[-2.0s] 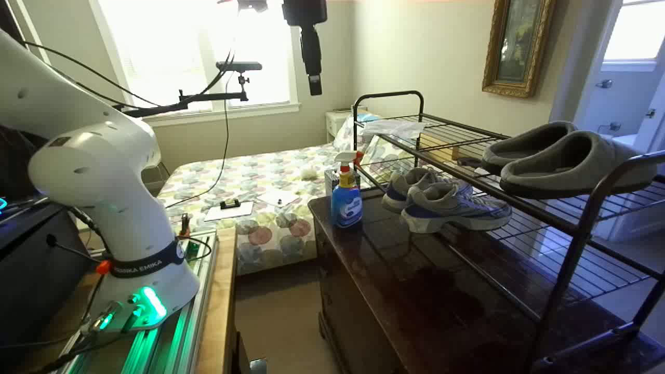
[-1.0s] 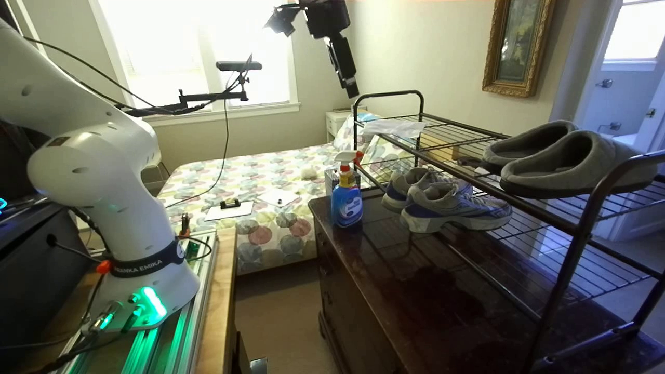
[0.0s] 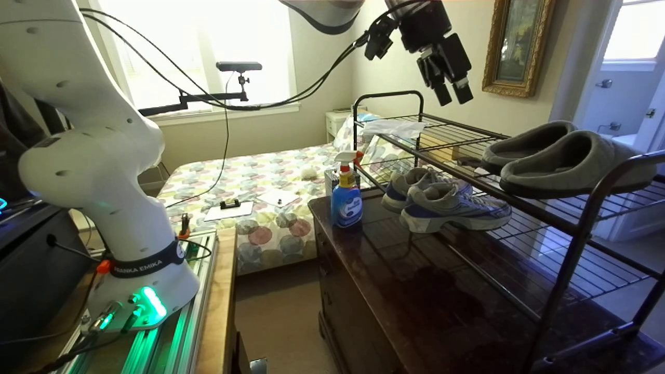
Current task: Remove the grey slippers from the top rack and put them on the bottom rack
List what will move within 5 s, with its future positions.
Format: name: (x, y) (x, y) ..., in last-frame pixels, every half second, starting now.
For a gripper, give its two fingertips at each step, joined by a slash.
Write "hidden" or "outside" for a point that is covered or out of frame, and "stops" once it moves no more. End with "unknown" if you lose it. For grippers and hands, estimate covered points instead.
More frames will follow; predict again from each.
grey slipper: (578, 168) (578, 168) (578, 168) (578, 168) (578, 168) (579, 168) (583, 168) (586, 168) (581, 158) (569, 139) (550, 125)
grey slipper: (540, 150) (540, 150) (540, 150) (540, 150) (540, 150) (541, 150) (542, 151) (543, 152) (539, 146) (529, 132) (515, 123)
gripper: (468, 101)/(449, 104) (478, 116)/(452, 116) (490, 144)/(459, 135) (494, 147)/(464, 138) (535, 145)/(501, 135) (573, 145)/(531, 134) (582, 159)/(537, 147) (593, 166)/(550, 154) (585, 167)/(567, 162) (571, 150)/(566, 148) (543, 125)/(538, 123)

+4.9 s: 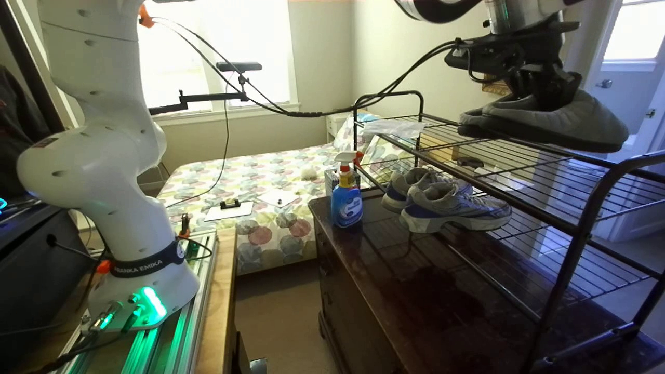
grey slipper: (558, 123) (498, 144) (438, 165) (392, 188) (401, 218) (407, 236) (408, 241) (413, 246) (421, 247) (420, 253) (426, 255)
grey slipper: (522, 121) (472, 139) (422, 158) (385, 179) (400, 201) (409, 212) (411, 215) (416, 218) (422, 216) (423, 221) (429, 221)
gripper: (549, 125)/(544, 123) (502, 130)/(498, 128) (429, 160)/(427, 158) (402, 187)/(401, 185) (413, 219)/(412, 215) (420, 229)/(420, 226) (419, 235)/(419, 231) (424, 240)/(424, 236) (431, 237)/(430, 233) (431, 243)/(430, 239) (431, 247)/(430, 243)

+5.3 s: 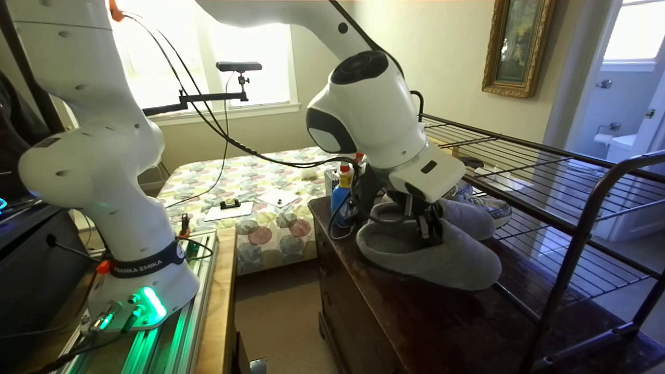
grey slipper: (430, 255) (450, 247) (463, 250) (475, 254) (483, 261) (490, 269) (493, 271) (498, 262) (501, 258) (504, 259) (505, 263)
grey slipper: (433, 220) (451, 210) (463, 212) (475, 215) (481, 223) (487, 231) (489, 233) (492, 227) (492, 225) (492, 226) (494, 231)
gripper: (439, 242)/(439, 238) (458, 232)/(457, 228) (457, 240)/(456, 235) (481, 238)/(480, 234) (480, 257)/(479, 253) (492, 258)/(492, 254) (490, 259)/(489, 254) (500, 250)/(498, 246) (500, 242)/(498, 238) (503, 247)/(500, 240) (511, 253)/(499, 228)

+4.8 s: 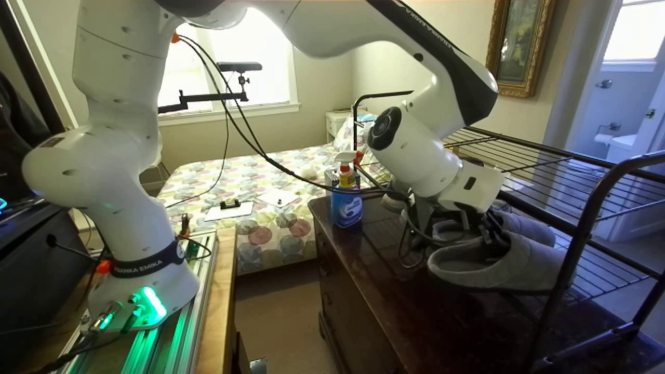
grey slipper: (505, 263) (505, 263) (489, 276) (478, 283) (476, 272) (489, 269) (502, 266) (514, 263) (515, 260) (516, 250) (517, 259)
gripper: (509, 250)/(501, 232) (501, 267)/(486, 233) (472, 279)/(455, 244) (465, 262)/(450, 234) (458, 252)/(453, 241) (464, 235)/(463, 233) (499, 226)/(497, 225) (504, 243)/(502, 242) (504, 241)/(502, 240) (501, 229)/(499, 228) (510, 235)/(499, 229)

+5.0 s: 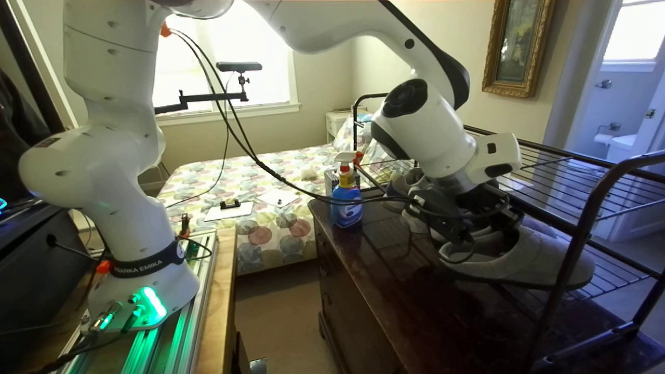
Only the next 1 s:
gripper: (510, 235)/(499, 229) (512, 251)/(482, 234) (490, 260)/(454, 236)

